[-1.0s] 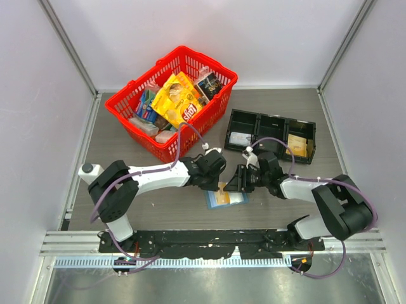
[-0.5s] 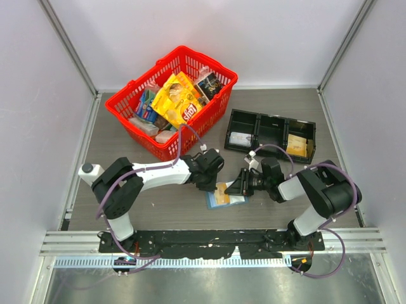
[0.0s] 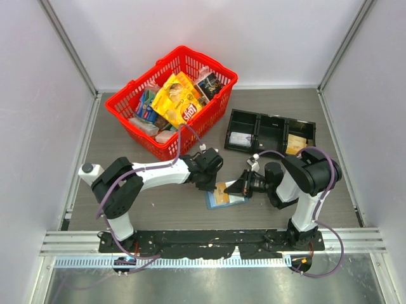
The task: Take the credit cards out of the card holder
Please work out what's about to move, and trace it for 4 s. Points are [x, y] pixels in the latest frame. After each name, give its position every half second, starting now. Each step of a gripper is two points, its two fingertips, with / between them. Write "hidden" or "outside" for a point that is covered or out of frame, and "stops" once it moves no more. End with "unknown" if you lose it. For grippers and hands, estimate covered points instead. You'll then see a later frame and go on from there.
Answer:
gold credit card: [222, 193] [224, 192] [234, 181] [249, 163] [275, 139] [298, 136] [297, 144] stops
robot's left gripper: [213, 190]/[213, 190] [213, 190]/[213, 190] [213, 190]/[213, 190] [206, 167]/[221, 169] [147, 127]/[173, 125] [107, 141]/[134, 134] [101, 140]/[128, 130] [96, 142]/[122, 131] [81, 150]/[103, 136]
robot's right gripper: [225, 191]/[225, 191] [229, 190]/[229, 190] [237, 185]/[237, 185] [249, 162]/[249, 162] [280, 138]/[280, 138] [302, 138]/[302, 138] [299, 145]/[299, 148] [307, 126]/[314, 143] [334, 129]/[351, 144]

